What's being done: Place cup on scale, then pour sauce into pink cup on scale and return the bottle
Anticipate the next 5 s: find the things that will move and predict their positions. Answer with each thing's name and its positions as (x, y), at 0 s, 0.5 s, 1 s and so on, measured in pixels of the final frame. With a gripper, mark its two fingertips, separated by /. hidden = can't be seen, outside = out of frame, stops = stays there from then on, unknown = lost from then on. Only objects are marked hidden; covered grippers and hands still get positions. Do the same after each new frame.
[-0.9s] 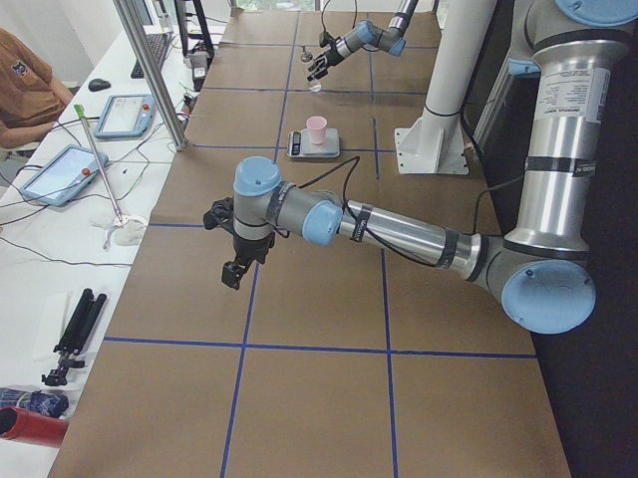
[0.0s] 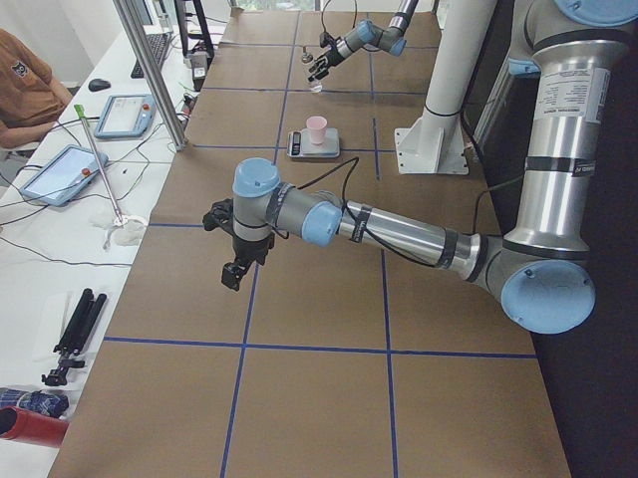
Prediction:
robot's right gripper: (311, 82)/(312, 73) (312, 82)/(312, 74) (313, 83)/(313, 72) (317, 82)/(317, 70) (326, 84)/(325, 73) (336, 83)/(334, 72) (348, 79)/(346, 68) (358, 72)/(356, 61) (359, 60)/(358, 50) (349, 44)/(349, 35) (330, 25)/(327, 15)

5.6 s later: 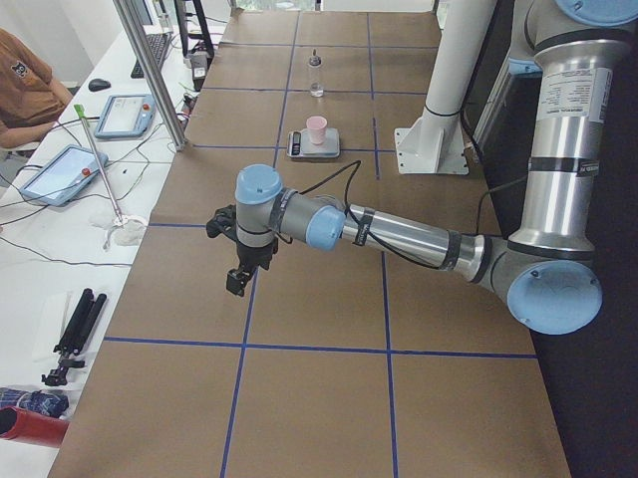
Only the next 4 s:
robot's left gripper: (241, 294)/(264, 270) (261, 334)/(277, 302) (276, 361)/(291, 326) (272, 358)/(288, 324) (269, 349)/(281, 313) (270, 345)/(277, 309) stops
robot's right gripper: (322, 5)/outside (326, 4)/outside (332, 9)/(329, 1) (331, 10)/(329, 2) (328, 9)/(326, 2) (326, 9)/(325, 1) (319, 7)/outside stops

